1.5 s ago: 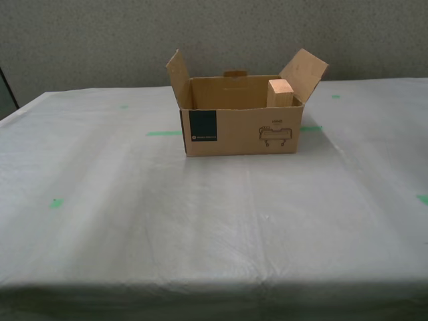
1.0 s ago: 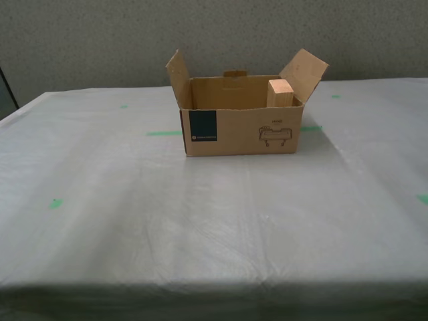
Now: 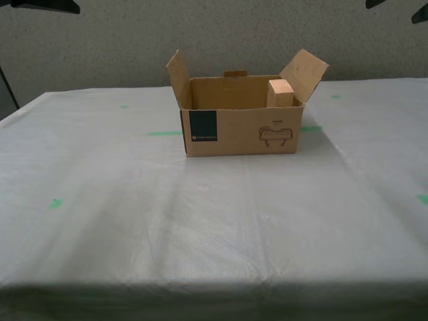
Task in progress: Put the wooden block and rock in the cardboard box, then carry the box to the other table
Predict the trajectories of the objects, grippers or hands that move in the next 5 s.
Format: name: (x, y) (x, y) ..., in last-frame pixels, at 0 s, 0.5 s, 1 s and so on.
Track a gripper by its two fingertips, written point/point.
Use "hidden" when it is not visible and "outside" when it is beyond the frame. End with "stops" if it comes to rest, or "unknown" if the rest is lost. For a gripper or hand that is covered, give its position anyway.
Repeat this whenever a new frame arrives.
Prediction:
left gripper: (80, 11)/(126, 0) (81, 16)/(128, 4) (83, 21)/(130, 9) stops

